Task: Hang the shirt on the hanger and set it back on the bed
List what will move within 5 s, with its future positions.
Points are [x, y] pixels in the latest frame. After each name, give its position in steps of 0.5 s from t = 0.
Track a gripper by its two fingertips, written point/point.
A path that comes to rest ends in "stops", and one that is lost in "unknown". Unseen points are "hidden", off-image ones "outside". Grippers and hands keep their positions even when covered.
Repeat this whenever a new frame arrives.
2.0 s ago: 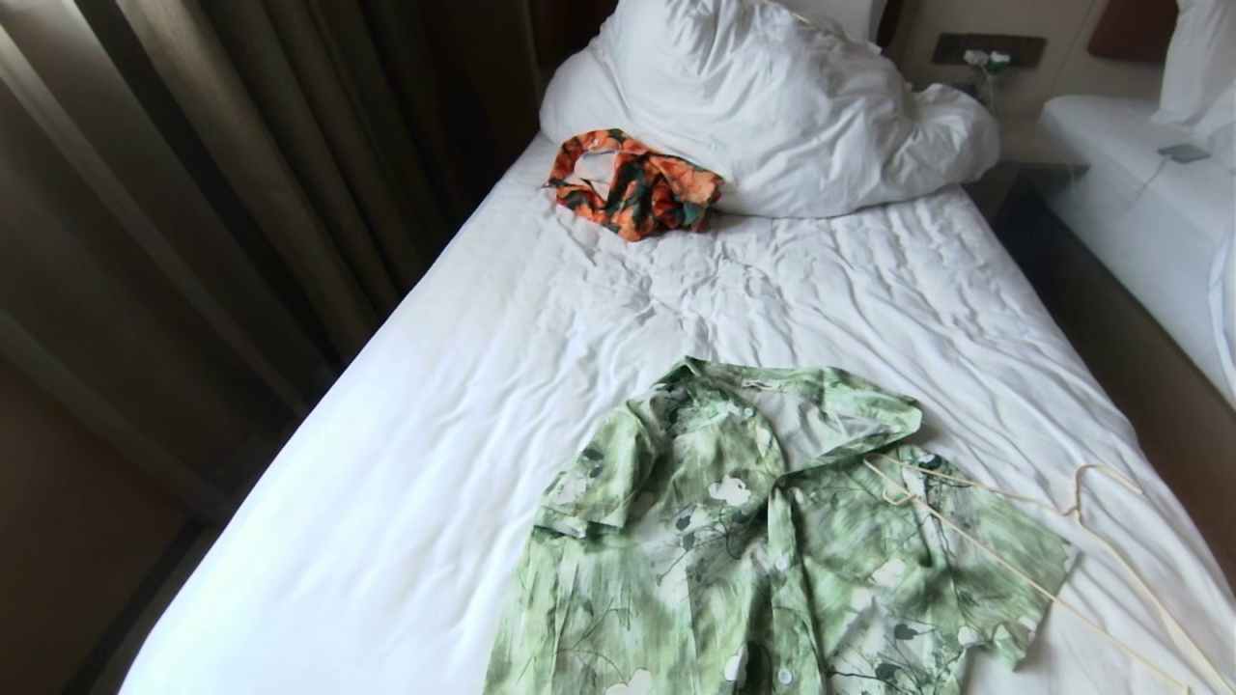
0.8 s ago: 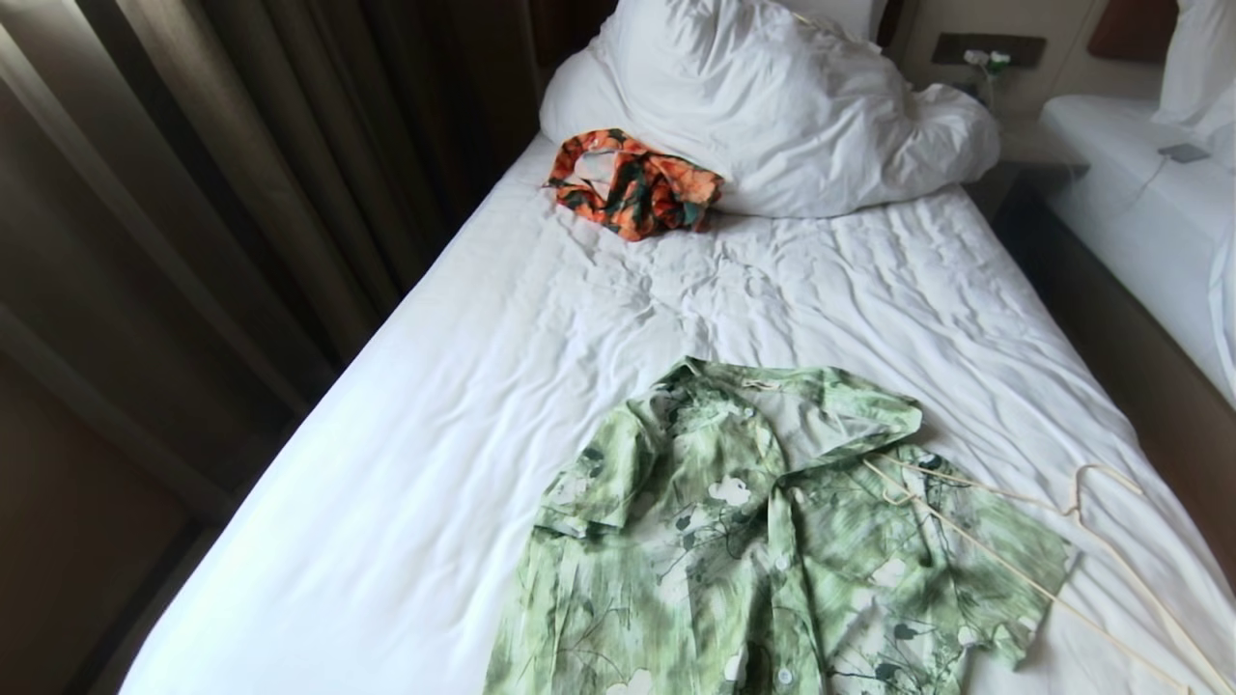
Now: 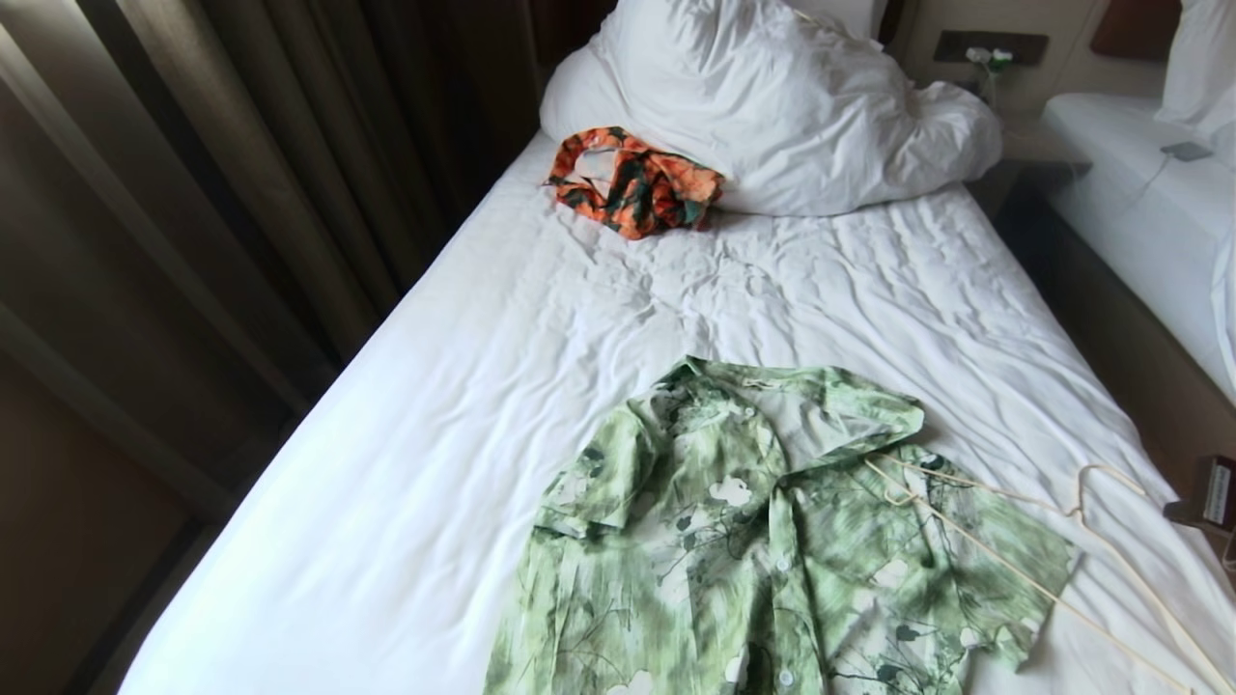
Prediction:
cream wire hanger: [1062, 560] [1062, 560] [1062, 560] [1059, 561] [1056, 561] [1054, 563] [1052, 566] [1052, 568] [1055, 569] [1073, 554] [1081, 526]
robot's right gripper: [1154, 502]/[1156, 502] [1223, 579]/[1224, 579] [1183, 565]/[1210, 588] [1139, 557]/[1161, 588] [1100, 545]/[1110, 577] [1067, 551]/[1077, 577] [1044, 564]/[1057, 580] [1045, 580]/[1054, 587] [1067, 574]/[1068, 574] [1096, 550]/[1097, 550] [1094, 505]/[1095, 505]

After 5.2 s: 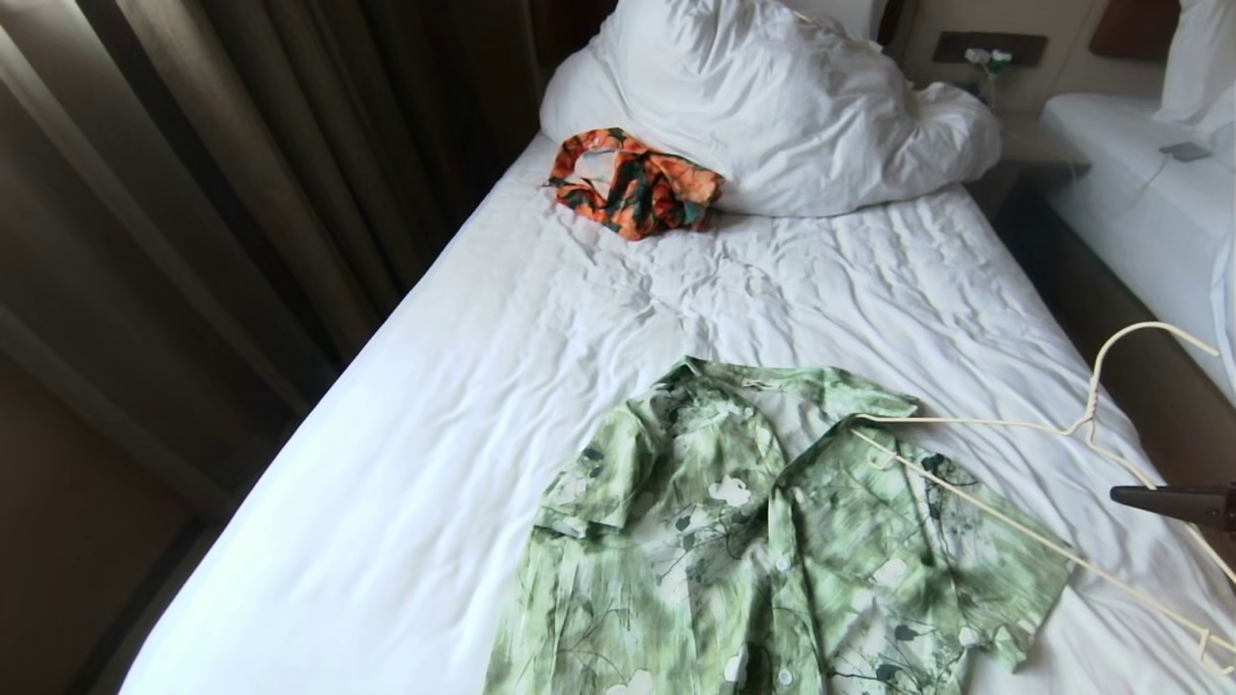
cream wire hanger: [1080, 512] [1067, 473] [1045, 446] [1008, 431] [1002, 434] [1044, 431] [1074, 429] [1087, 432] [1097, 435] [1107, 438] [1107, 438]
robot's left gripper: outside outside outside outside outside outside [337, 530]/[338, 530] [606, 415]/[608, 415] [710, 389]/[711, 389] [698, 379]/[740, 384] [685, 375]/[745, 384]
robot's right gripper: [1098, 486]/[1099, 486] [1093, 444]/[1093, 443] [1085, 426]/[1084, 424] [1037, 424]/[1037, 422] [1034, 426]/[1032, 424] [1074, 419]/[1073, 417] [1110, 417]/[1109, 415] [1120, 411]/[1119, 409] [1133, 417]/[1132, 416] [1144, 422]/[1144, 421] [1142, 423]/[1141, 421]

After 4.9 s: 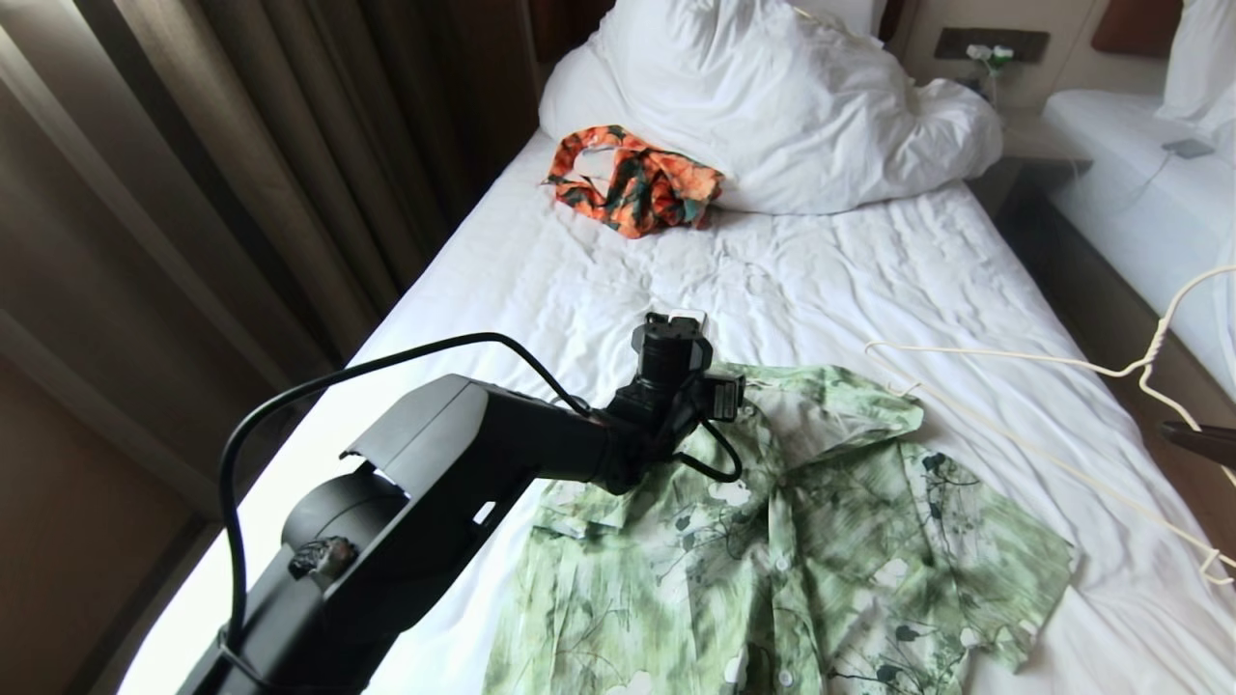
cream wire hanger: [1107, 438] [1102, 440] [1093, 444] [1021, 439] [959, 426] [891, 412] [837, 399] [816, 389] [809, 393] [797, 401] [791, 409]
robot's left gripper: [685, 372]/[744, 381] [678, 369]/[743, 379] [688, 367]/[721, 372] [696, 363]/[698, 363] [723, 344]/[726, 344] [769, 320]/[771, 320] [787, 324]/[790, 324] [808, 334]/[812, 335] [862, 349]/[866, 349] [918, 393]/[924, 395] [876, 410]/[961, 441]
robot's right gripper: [1142, 423]/[1141, 421] [1138, 424]/[1138, 422] [1123, 427]/[1122, 425] [1056, 423]/[1055, 421] [999, 416]/[998, 414] [922, 400]/[921, 399] [882, 400]/[881, 398] [857, 380]/[856, 377] [849, 380]/[848, 377] [840, 392]/[839, 390] [837, 398]/[836, 395]

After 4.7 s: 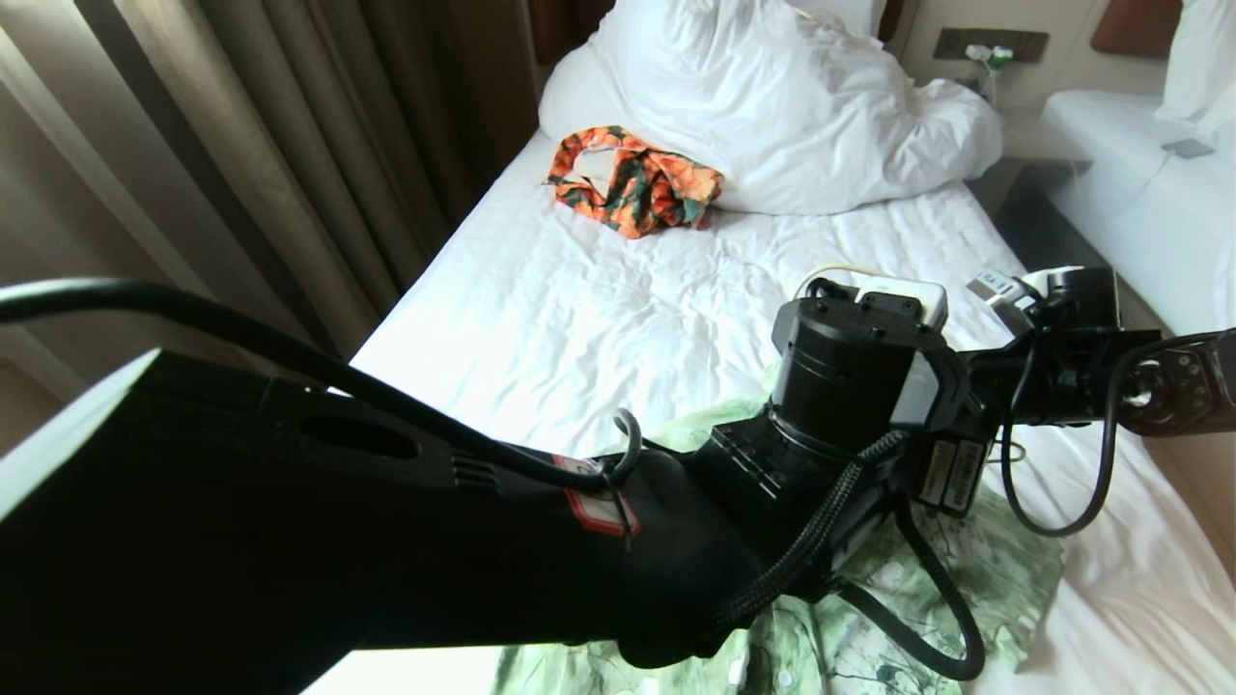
cream wire hanger: [792, 405] [790, 411] [792, 410] [806, 405] stops
robot's left gripper: [895, 399]/[943, 414] [874, 457]/[983, 511] [840, 516]/[962, 586] [762, 463]/[766, 465] [693, 397]/[712, 402] [695, 350]/[756, 371] [703, 354]/[776, 384] [725, 368]/[803, 403] [750, 373]/[803, 399] [769, 385]/[784, 392] [767, 378]/[782, 385]
robot's right gripper: [839, 397]/[838, 394] [837, 399]/[836, 397] [839, 397]/[838, 394] [848, 391]/[847, 388] [857, 388]/[856, 385] [857, 388]/[856, 386] [856, 388]/[855, 386] [855, 388]/[854, 385] [854, 387]/[853, 385] [855, 387]/[854, 385] [864, 405]/[850, 376]

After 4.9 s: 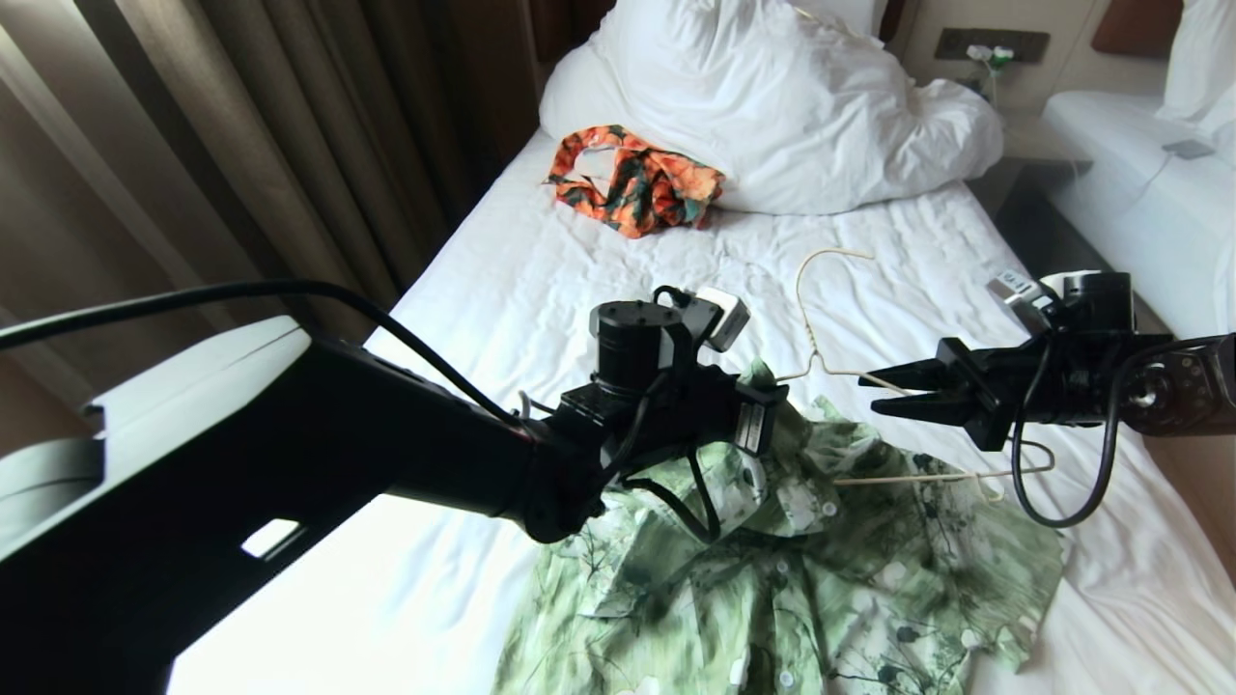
green floral shirt: [771, 554] [765, 551] [754, 548] [747, 546] [745, 544] [741, 541] [739, 541] [738, 541] [736, 539] [736, 540] [747, 545]
cream wire hanger: [813, 413] [799, 401] [766, 378] [748, 367] [748, 365] [746, 361] [744, 358] [742, 357] [736, 354] [729, 357] [729, 379]
robot's left gripper: [767, 379]/[782, 386] [752, 372]/[764, 377] [744, 352]/[750, 354] [744, 349]/[750, 351] [745, 351]/[752, 353] [738, 346]/[745, 348] [737, 342]/[744, 344] [735, 341]/[741, 343] [729, 338]/[736, 340] [725, 337]/[731, 339] [717, 376]/[724, 378]
robot's right gripper: [861, 403]/[850, 378] [911, 403]/[882, 365] [945, 346]/[947, 332] [976, 282]/[991, 291] [966, 342]/[967, 342] [932, 402]/[933, 402] [842, 412]/[857, 415] [786, 429]/[833, 431] [774, 445]/[834, 446] [795, 442]/[816, 442] [850, 413]/[851, 413]

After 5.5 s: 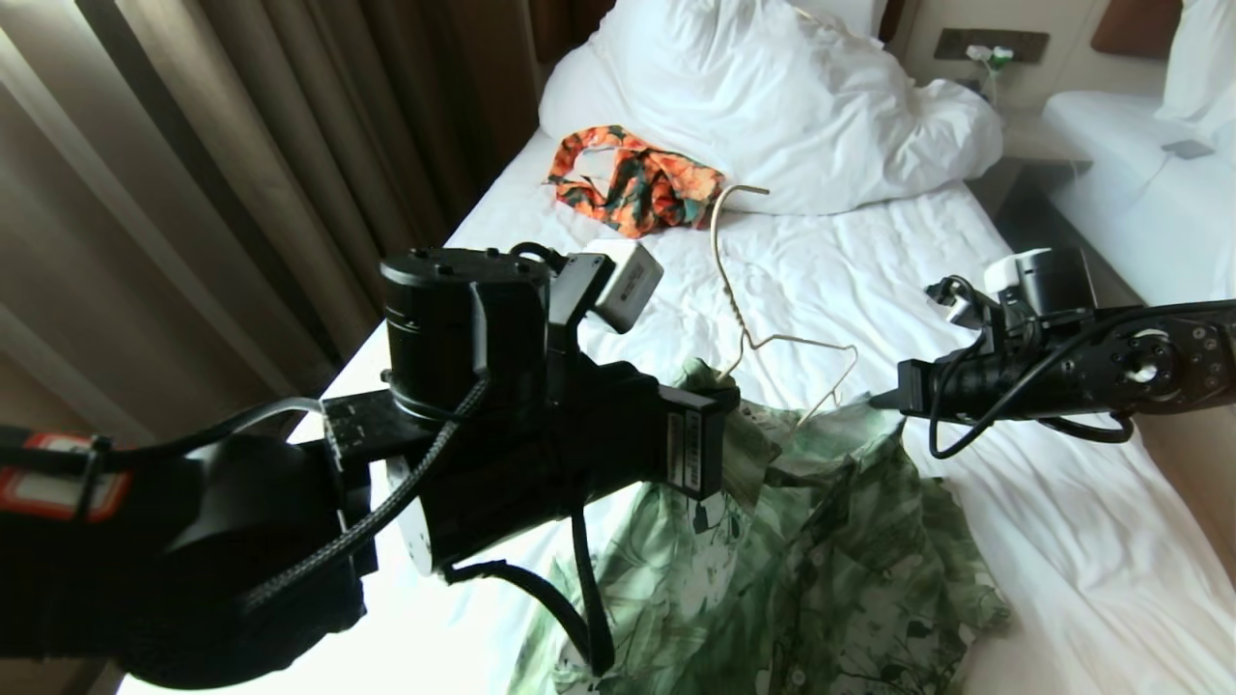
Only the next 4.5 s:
green floral shirt: [763, 552] [775, 556] [786, 554] [794, 550] [794, 542] [796, 524] [816, 499] [837, 482] [862, 471] [905, 486]
cream wire hanger: [734, 407] [747, 429] [758, 445] [782, 454] [823, 450] [855, 417] [875, 357] [911, 321] [958, 312] [987, 367]
robot's left gripper: [724, 392]/[731, 395] [732, 416]/[739, 419] [739, 436]/[747, 439] [759, 455]/[766, 459] [809, 463]/[817, 467] [851, 449]/[860, 452] [875, 367]/[885, 368] [894, 341]/[904, 341] [956, 344]/[968, 343] [978, 419]/[992, 420]
robot's right gripper: [865, 398]/[866, 398] [866, 379]/[867, 379] [870, 361]/[871, 361] [868, 336]/[869, 336] [859, 303]/[861, 303] [871, 262]/[872, 263] [919, 240]/[920, 240] [949, 209]/[949, 210] [959, 199]/[960, 199] [995, 190]/[995, 190]

